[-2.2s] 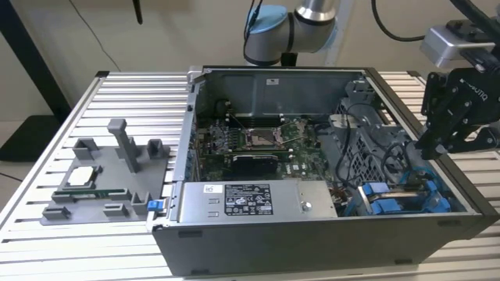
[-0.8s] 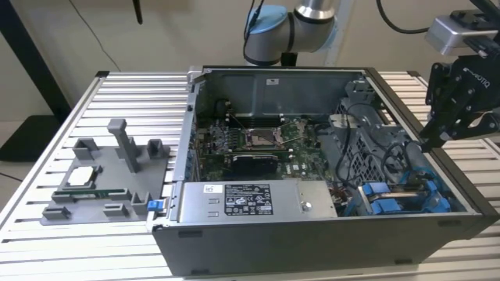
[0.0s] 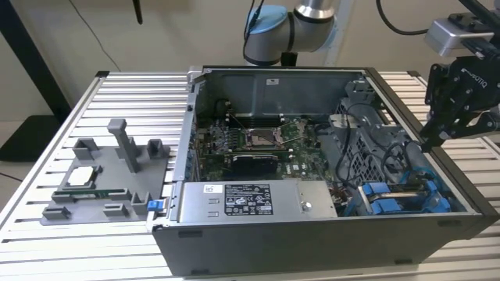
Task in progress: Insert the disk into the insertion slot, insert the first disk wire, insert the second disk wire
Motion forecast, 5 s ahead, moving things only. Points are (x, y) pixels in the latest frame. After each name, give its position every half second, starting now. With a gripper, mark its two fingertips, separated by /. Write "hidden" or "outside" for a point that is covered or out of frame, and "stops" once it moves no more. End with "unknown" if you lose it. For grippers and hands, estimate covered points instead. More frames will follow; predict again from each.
gripper: (420, 113)/(451, 155) (421, 116)/(453, 157) (422, 118)/(453, 159) (421, 121)/(453, 161) (419, 122)/(451, 163) (428, 147)/(428, 147) (428, 147)/(428, 147) (428, 147)/(428, 147) (430, 142)/(430, 142) (428, 139)/(428, 139) (422, 139)/(422, 139)

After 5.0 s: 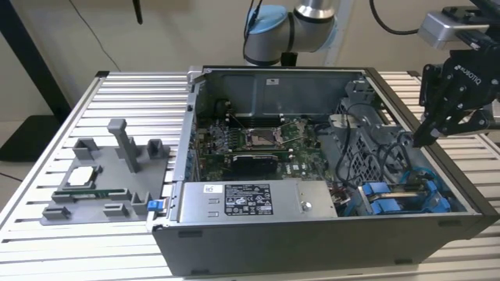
gripper: (422, 139)/(422, 139) (416, 141)/(416, 141) (410, 144)/(410, 144) (407, 148)/(407, 148) (406, 152)/(406, 152) (406, 155)/(406, 155) (405, 159)/(405, 159) (404, 162)/(404, 162) stops

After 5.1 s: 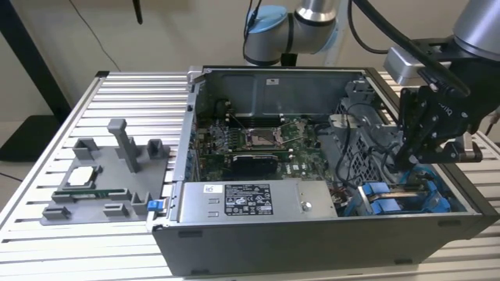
gripper: (403, 163)/(403, 163) (402, 167)/(402, 167) (401, 172)/(401, 172) (401, 174)/(401, 174) (405, 174)/(405, 174) (406, 175)/(406, 175) stops

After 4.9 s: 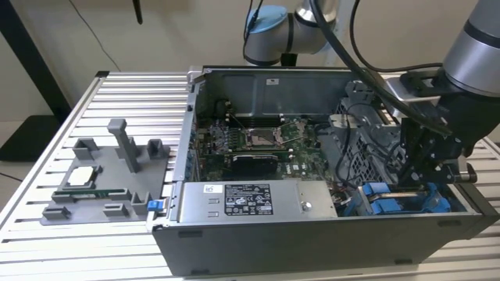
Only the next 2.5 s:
gripper: (407, 178)/(407, 178) (407, 179)/(407, 179) (406, 181)/(406, 181) (396, 157)/(421, 201) (401, 147)/(429, 194) (408, 137)/(438, 184)

